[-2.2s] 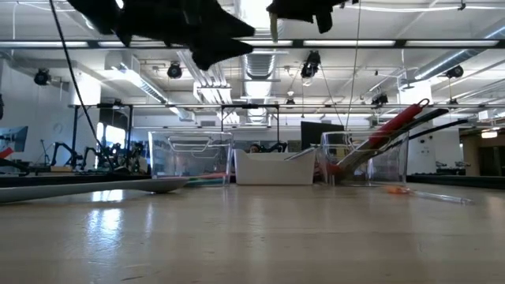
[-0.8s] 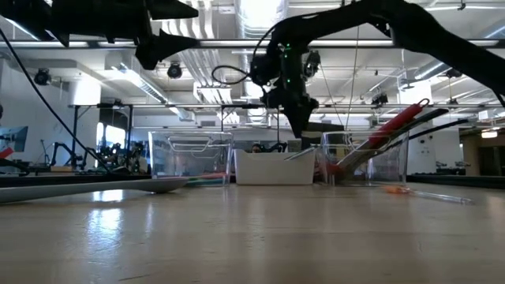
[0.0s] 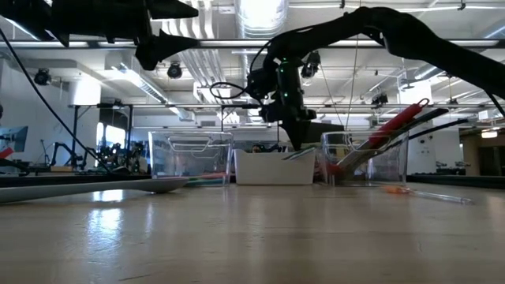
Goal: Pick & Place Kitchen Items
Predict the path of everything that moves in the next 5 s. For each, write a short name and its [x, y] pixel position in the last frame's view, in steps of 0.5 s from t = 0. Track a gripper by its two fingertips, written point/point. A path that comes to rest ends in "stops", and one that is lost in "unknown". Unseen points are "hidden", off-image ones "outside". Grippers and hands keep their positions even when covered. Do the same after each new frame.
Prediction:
robot's left gripper: [197, 42]/[198, 15] [197, 44]/[198, 17] [196, 53]/[198, 28] [193, 65]/[196, 41] [191, 73]/[194, 49] stops
robot's right gripper: [299, 150]/[301, 149] [298, 150]/[300, 150] [292, 136]/[295, 135] [289, 53]/[292, 56] outside/[332, 1] [362, 57]/[364, 61] [384, 139]/[387, 139] [381, 158]/[388, 159] [381, 158]/[392, 159] [386, 172]/[399, 172] [381, 186]/[395, 187]

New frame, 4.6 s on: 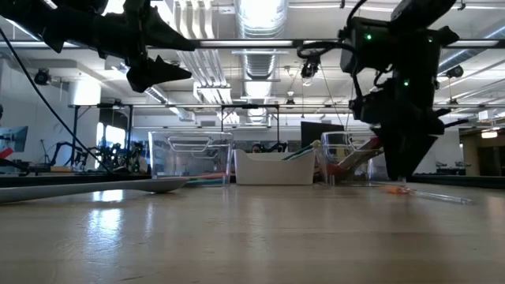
orange-headed utensil with clear handle: [427, 195] [434, 193] [441, 192] [448, 190] [419, 157] [391, 125] [329, 58] [298, 17] [308, 4] stops
robot's left gripper: [190, 75]/[194, 50] [191, 75]/[195, 49] [191, 75]/[194, 49] [190, 75]/[194, 50] [190, 76]/[194, 51] [190, 76]/[194, 51] [191, 87]/[196, 59] [235, 41]/outside [282, 29]/outside [292, 29]/[285, 18] outside
robot's right gripper: [392, 177]/[405, 176] [383, 189]/[398, 189] [395, 194]/[408, 192] [402, 197]/[410, 196] [411, 192]/[412, 192] [340, 126]/[340, 126] [284, 29]/[284, 29] outside outside outside outside

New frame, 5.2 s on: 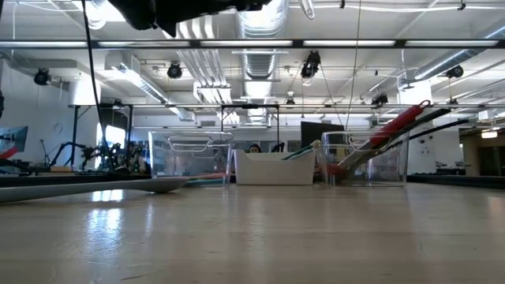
orange-headed utensil with clear handle: [305, 2] [299, 2] [297, 2] [252, 25] [207, 49] [193, 74] [203, 104] [208, 115] [202, 128] [195, 151] [193, 158]
robot's left gripper: outside outside outside [296, 12]/[296, 12] [211, 70]/[209, 71] [195, 89]/[194, 89] [198, 115]/[197, 115] [216, 117]/[214, 117] [204, 127]/[203, 127] [199, 155]/[198, 155] [197, 162]/[195, 162]

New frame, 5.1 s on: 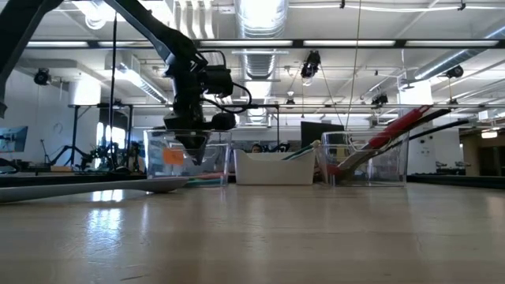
orange-headed utensil with clear handle: [193, 159] [192, 173] stops
gray silicone spatula: [87, 189] [87, 189] [87, 189] [87, 189] [87, 189] [87, 189] [87, 189] [88, 188] [90, 187] [96, 185] [153, 116]
robot's left gripper: [196, 164]/[195, 164] [206, 166]/[198, 167] [229, 93]/[225, 97] [214, 19]/[214, 19] [180, 34]/[180, 33] [124, 96]/[124, 96] [92, 142]/[92, 142] [83, 172]/[83, 167] [105, 198]/[106, 196] [109, 210]/[110, 209] [172, 121]/[173, 118]

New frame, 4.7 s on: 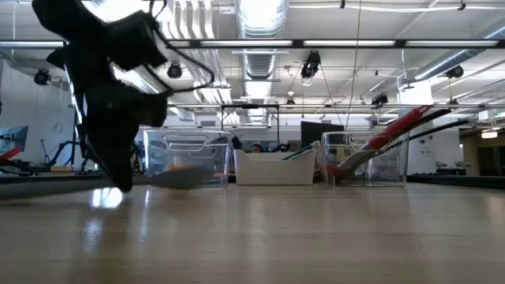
gray silicone spatula: [101, 184] [188, 70] [242, 16] [265, 8] [298, 6] [309, 4] [329, 3] [365, 8] [362, 42] [359, 76] [365, 104]
robot's left gripper: [122, 191]/[123, 190] [211, 70]/[211, 65] outside outside outside outside outside [226, 48]/[224, 40] [211, 88]/[209, 83] [208, 91]/[206, 85] [204, 94]/[200, 89]
robot's right gripper: outside outside outside outside outside outside outside outside [354, 42]/[356, 44] [351, 88]/[354, 90] [371, 105]/[375, 106]

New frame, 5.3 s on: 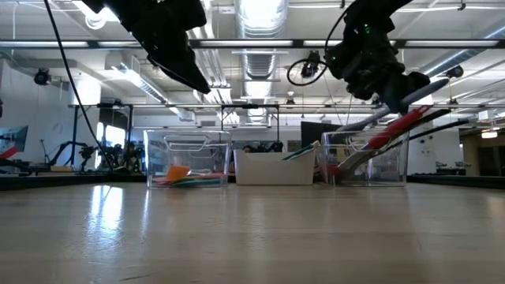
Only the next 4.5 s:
gray silicone spatula: [388, 110] [380, 118] [371, 132] [370, 136] stops
robot's left gripper: [206, 92]/[202, 87] [210, 88]/[208, 82] [210, 89]/[207, 83] [210, 89]/[207, 83] [216, 83]/[212, 77] [209, 35]/[206, 26] [157, 28]/[145, 15] [130, 83]/[116, 70] [123, 101]/[110, 85] [117, 123]/[103, 110]
robot's right gripper: [398, 111]/[402, 112] [390, 118]/[395, 119] [382, 129]/[386, 129] [371, 128]/[382, 130] [352, 98]/[361, 102] [320, 26]/[320, 27] [344, 33]/[343, 33] [372, 58]/[372, 58] [387, 101]/[387, 102] [399, 116]/[399, 115]

